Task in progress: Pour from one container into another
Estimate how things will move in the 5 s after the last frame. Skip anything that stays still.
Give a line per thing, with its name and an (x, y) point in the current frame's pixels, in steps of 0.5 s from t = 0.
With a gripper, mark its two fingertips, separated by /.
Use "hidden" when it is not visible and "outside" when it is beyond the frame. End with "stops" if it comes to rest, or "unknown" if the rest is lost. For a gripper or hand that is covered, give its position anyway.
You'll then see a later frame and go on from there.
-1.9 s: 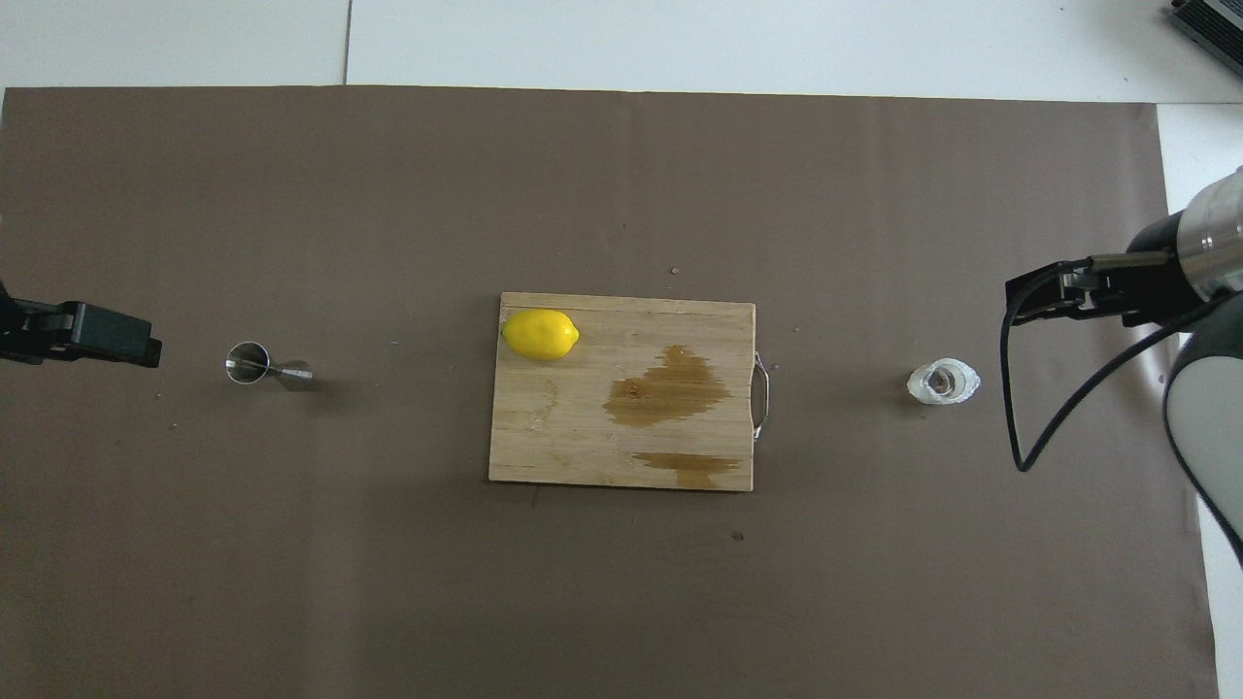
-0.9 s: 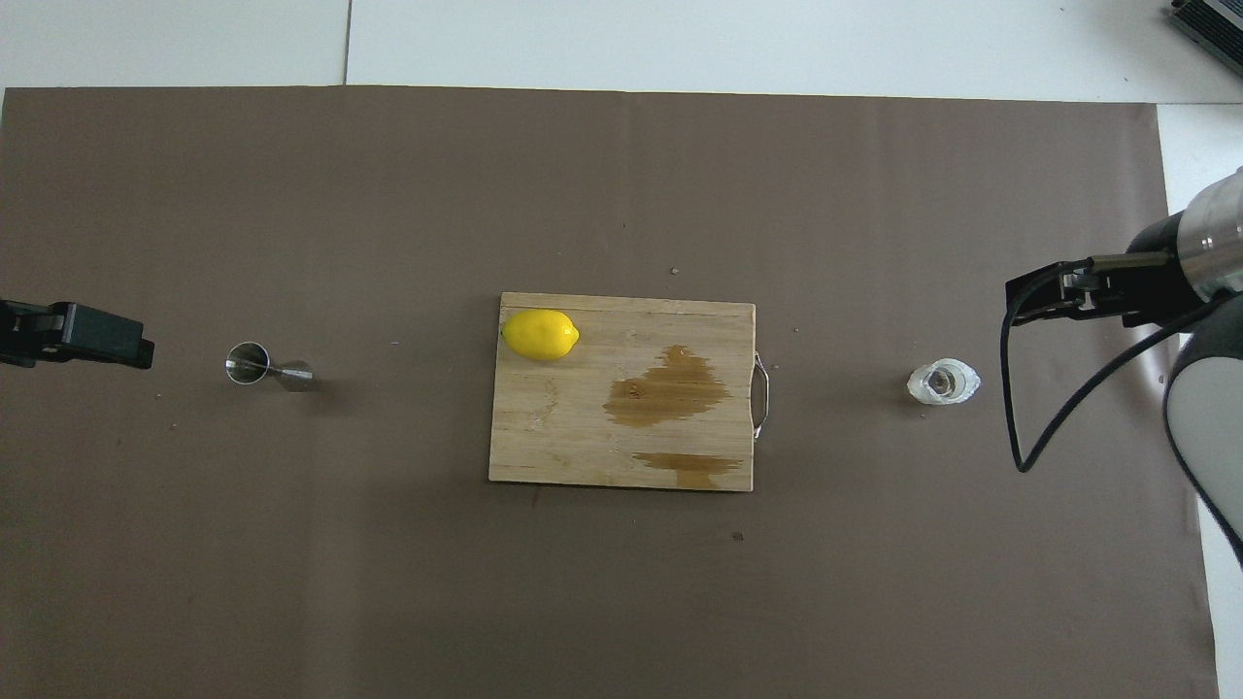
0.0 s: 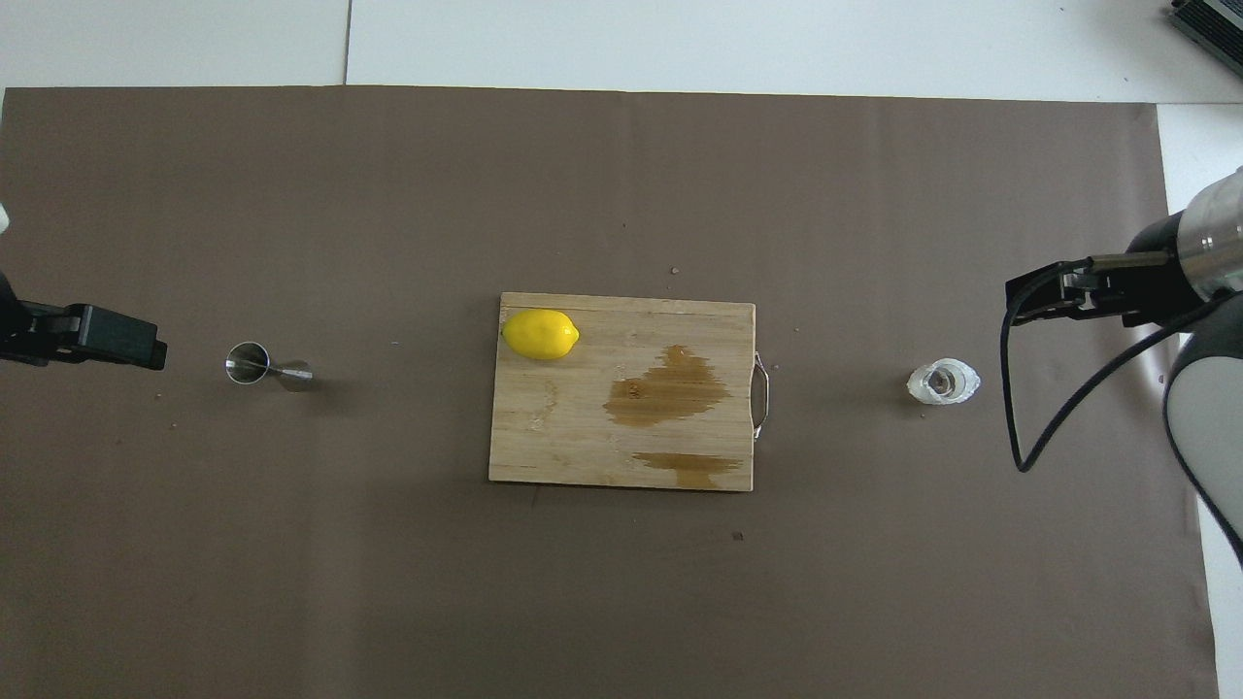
robot's left gripper: (150, 354)/(40, 352) (169, 352)/(57, 355) (182, 351)/(81, 369) (222, 341)/(147, 385) (244, 336)/(187, 399) (245, 330)/(201, 402) (252, 334)/(212, 405) (256, 336)/(221, 406) (260, 331)/(230, 402) (262, 334)/(235, 399) (264, 348)/(248, 386)

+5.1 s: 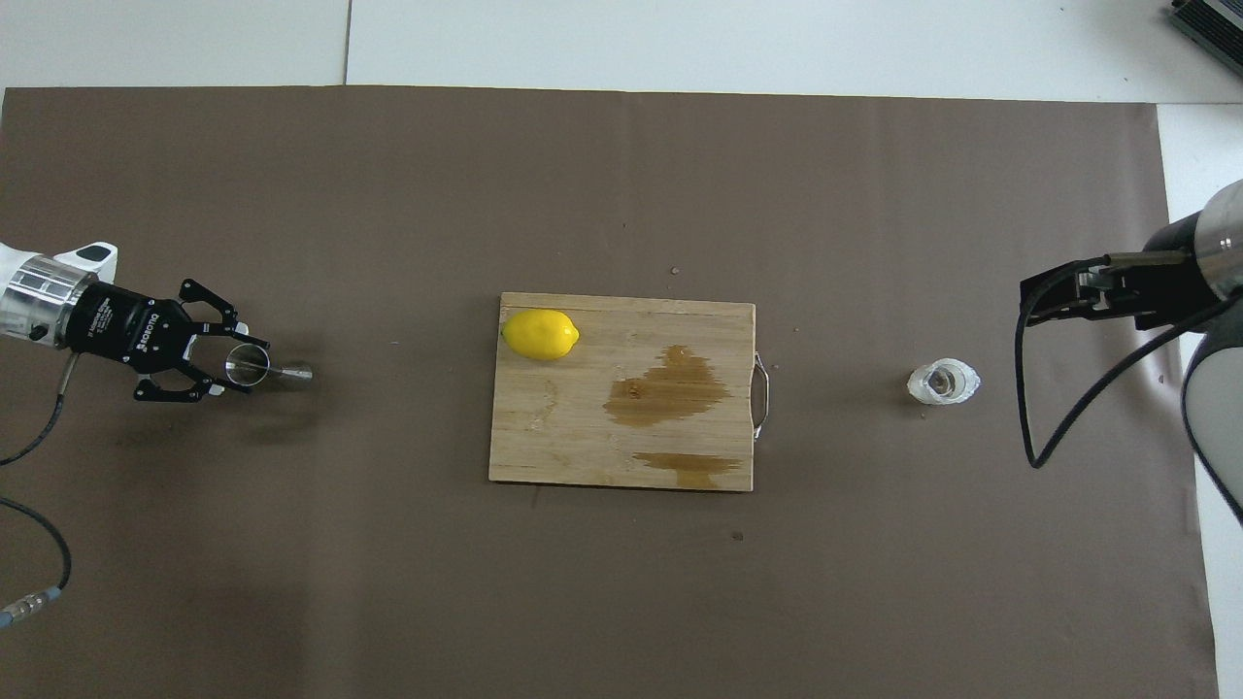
steel jigger: (268, 367) (283, 363) (359, 344) (504, 321) (637, 331) (665, 357) (677, 372) stops
robot's left gripper: (264, 348)/(249, 386) (281, 342)/(265, 381) (355, 320)/(336, 361) (514, 291)/(502, 335) (650, 304)/(654, 346) (681, 334)/(688, 375) (676, 345)/(683, 385) (661, 325)/(674, 400) (671, 315)/(681, 401) (603, 294)/(584, 386) (558, 322)/(500, 395)
robot's right gripper: (1135, 316)/(1028, 314) (1155, 318)/(1047, 313) (1158, 320)/(1049, 315) (1154, 322)/(1045, 318) (1153, 327)/(1044, 322) (1152, 329)/(1043, 325) (1151, 330)/(1043, 326) (1150, 330)/(1042, 326) (1131, 336)/(1028, 351) (1085, 333)/(1018, 397) (1023, 347)/(1001, 427)

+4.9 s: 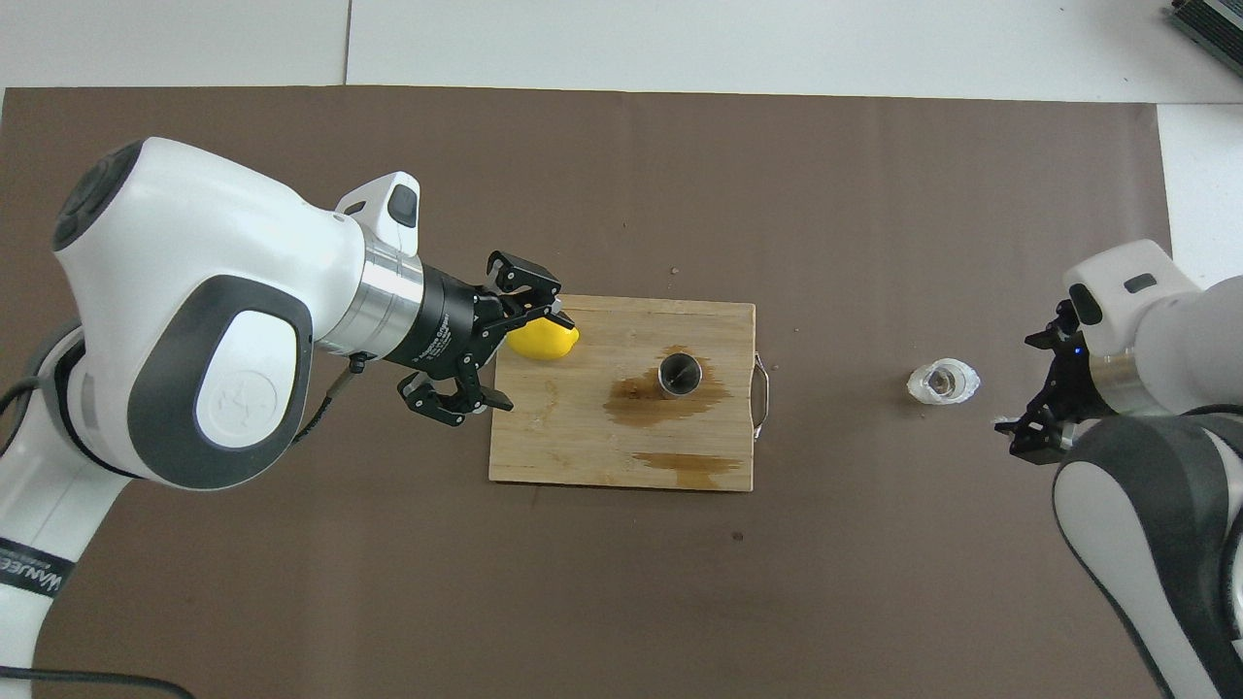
small clear glass: (944, 382) (944, 382) (944, 382) (944, 382) (942, 382) (926, 371) (875, 350) (820, 330) hidden hidden (762, 336)
robot's left gripper: (561, 319)/(507, 394) (474, 346)/(387, 393) (283, 322)/(181, 357) (182, 298)/(72, 339) (186, 308)/(76, 348) (118, 314)/(7, 347) (140, 326)/(23, 337) (138, 328)/(21, 337) (144, 335)/(28, 340) (133, 338)/(18, 345) (126, 339)/(10, 348)
robot's right gripper: (1030, 347)/(1004, 427) (982, 354)/(983, 428) (947, 342)/(954, 412) (936, 350)/(943, 418) (932, 364)/(938, 407) (926, 355)/(931, 392) (867, 334)/(869, 374) (807, 309)/(803, 353) (754, 301)/(752, 346) (740, 304)/(745, 349) (742, 315)/(749, 360)

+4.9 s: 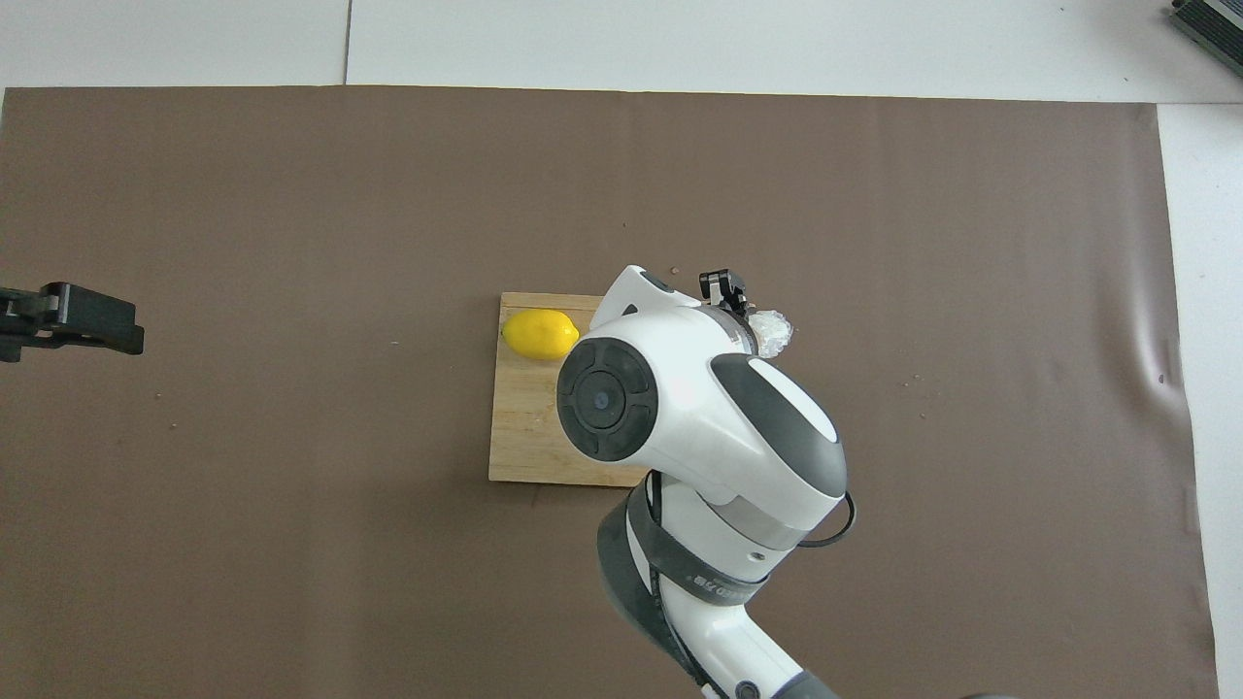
small clear glass: (763, 334) (748, 351) (734, 362) (737, 361) (747, 363) hidden hidden (835, 349) (895, 374) (928, 385) (936, 388)
robot's right gripper: (744, 314)/(750, 359) (730, 330)/(739, 374) (719, 342)/(730, 384) (725, 337)/(735, 380) (729, 344)/(734, 389) (740, 338)/(742, 383) (773, 336)/(775, 379) (825, 334)/(829, 373) (886, 357)/(893, 394) (923, 372)/(930, 411) (946, 347)/(956, 417)

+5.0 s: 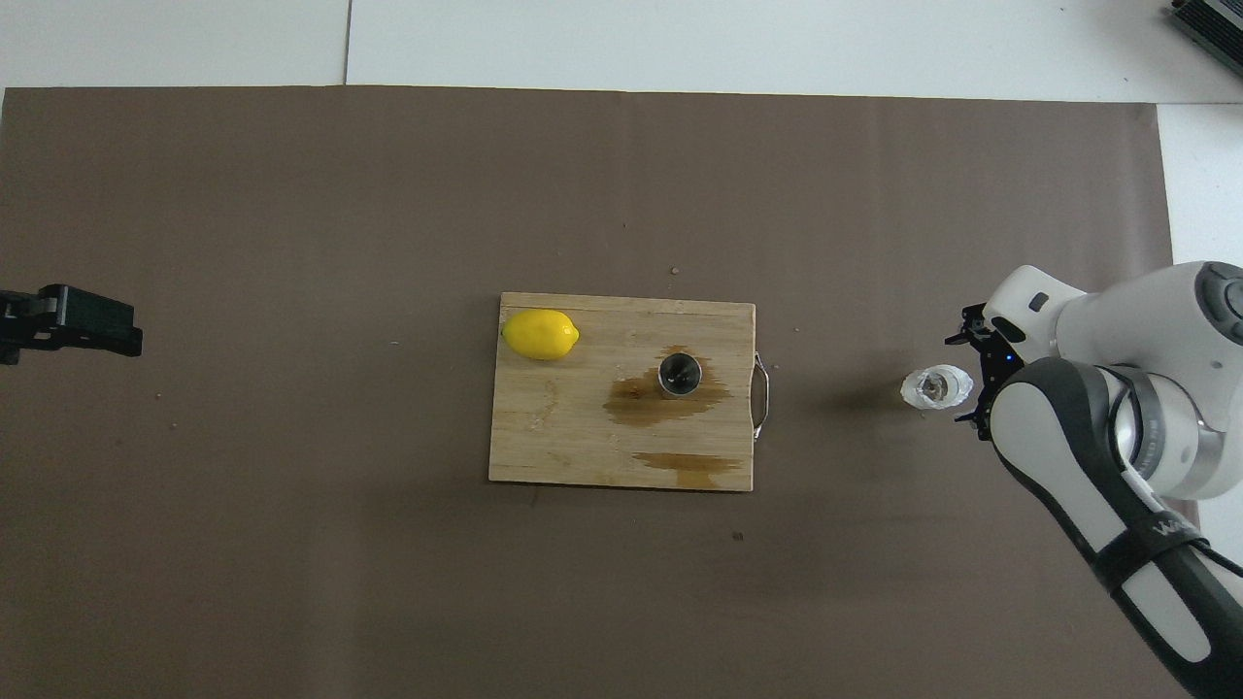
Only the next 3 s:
robot's right gripper: (947, 346)/(957, 416) (996, 264)/(977, 345) (1031, 215)/(965, 281) (1102, 238)/(1000, 249) (1156, 321)/(1046, 304) (1157, 345)/(1047, 327) (1149, 336)/(1040, 322)

